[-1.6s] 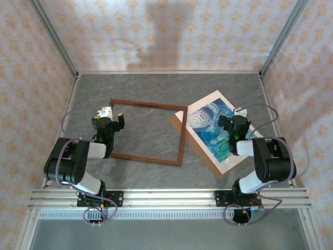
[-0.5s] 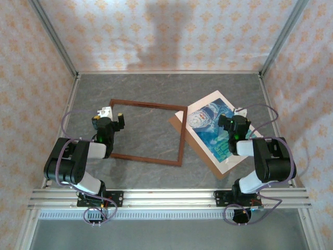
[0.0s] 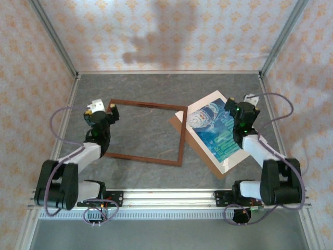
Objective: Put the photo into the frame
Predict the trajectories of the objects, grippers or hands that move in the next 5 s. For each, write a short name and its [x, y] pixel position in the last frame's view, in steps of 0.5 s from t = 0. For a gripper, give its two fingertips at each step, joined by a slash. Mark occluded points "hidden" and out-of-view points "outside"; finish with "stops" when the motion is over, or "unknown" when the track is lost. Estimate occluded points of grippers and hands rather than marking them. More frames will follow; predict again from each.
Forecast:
brown wooden picture frame: [145, 131] [145, 131] [145, 131] [145, 131] [146, 127] [148, 118] [150, 110] [140, 112] [134, 114] stops
robot's left gripper: [92, 111]/[111, 106] [103, 120]/[120, 112] [113, 124]/[131, 118] [115, 124]/[133, 119] [115, 124]/[133, 119] [116, 124]/[134, 120] [118, 124]/[136, 119] [119, 124]/[136, 119] [110, 124]/[128, 118] [114, 123]/[131, 117] [137, 128]/[154, 124]
robot's right gripper: [233, 100]/[251, 108] [190, 102]/[207, 100] [178, 110]/[187, 102] [176, 110]/[182, 103] [175, 110]/[178, 106] [179, 113]/[181, 112] [187, 121]/[189, 121] [170, 134]/[172, 134] [159, 138]/[164, 139] [158, 126]/[173, 127] [205, 120]/[221, 126]

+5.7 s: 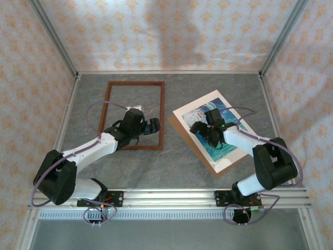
blue-green photo print: [217, 129] [214, 128] [210, 129] [202, 128] [202, 128] [202, 128] [203, 128] [203, 129] stops
white mat border: [217, 129] [214, 128] [210, 129] [202, 128] [202, 128] [202, 128] [203, 128] [203, 129] stops
clear plastic sheet: [217, 129] [214, 128] [210, 129] [202, 128] stops
robot's left gripper: [140, 126]/[157, 123] [145, 127]/[161, 125] [145, 127]/[161, 125] [150, 129]/[165, 127] [173, 129]/[189, 130] [175, 131]/[190, 133] [175, 134]/[190, 135] [175, 133]/[191, 134] [174, 132]/[189, 132] stops
robot's right gripper: [194, 131]/[208, 140] [199, 119]/[213, 128] [199, 134]/[213, 142] [187, 127]/[200, 133] [219, 108]/[232, 116] [217, 109]/[231, 114] [217, 113]/[231, 118] [218, 118]/[231, 124] [217, 122]/[229, 129] [218, 120]/[230, 128] [220, 117]/[231, 127]

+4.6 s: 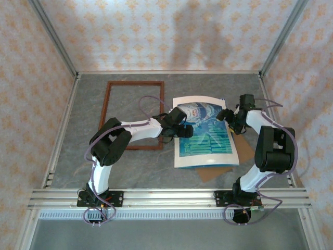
robot's left gripper: [174, 132]/[189, 132] [174, 132]/[189, 132] [173, 131]/[188, 131] [172, 128]/[186, 126] stops
robot's right gripper: [218, 119]/[229, 128] [221, 116]/[231, 126] [222, 117]/[233, 127] [221, 121]/[231, 130] [221, 121]/[231, 130] [222, 122]/[230, 129] [222, 120]/[229, 126] [217, 119]/[224, 124] stops

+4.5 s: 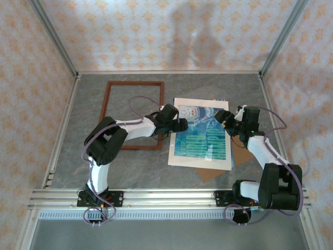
clear plastic sheet: [200, 125] [200, 125] [201, 125] [201, 123] [198, 105] [190, 94] [189, 92] [188, 91] [189, 90] [188, 87] [186, 85]
robot's left gripper: [171, 128]/[185, 126] [171, 128]/[185, 125] [171, 128]/[186, 125] [170, 128]/[184, 125] [150, 108]/[163, 102] [163, 104]/[169, 94] [167, 99]/[171, 90] [172, 94]/[173, 84] [168, 91]/[169, 82] stops
robot's right gripper: [215, 115]/[222, 123] [217, 117]/[223, 123] [219, 125]/[220, 126] [224, 122]/[224, 122] [214, 92]/[214, 92] [201, 80]/[201, 80] [199, 78]/[199, 78] [197, 78]/[197, 78] [201, 79]/[201, 79] [200, 74]/[200, 74] [197, 72]/[197, 72]

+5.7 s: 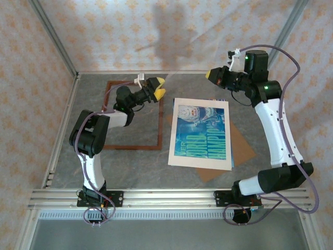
clear plastic sheet: [187, 86] [185, 89] [182, 94] [175, 106] [160, 111] [149, 107] [145, 106] stops
robot's left gripper: [165, 89]/[164, 81] [161, 87]/[161, 82] [162, 84]/[161, 82] [156, 97]/[156, 97] [138, 108]/[138, 108] [128, 100]/[128, 100] [123, 100]/[123, 100] stops
robot's right gripper: [207, 76]/[207, 76] [209, 77]/[209, 77] [209, 84]/[209, 84] [202, 102]/[203, 102] [194, 115]/[200, 118] [194, 113]/[201, 116] [188, 112]/[201, 115] stops

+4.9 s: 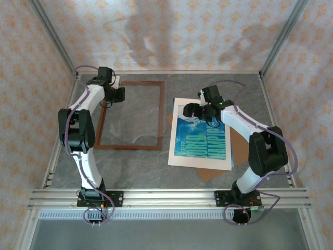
robot's left gripper: [123, 98]/[123, 98] [123, 100]/[123, 100] [122, 100]/[123, 100] [122, 102]/[123, 102] [123, 102]/[123, 102] [122, 101]/[122, 101] [122, 101]/[122, 101] [121, 100]/[121, 100] [117, 101]/[117, 101] stops

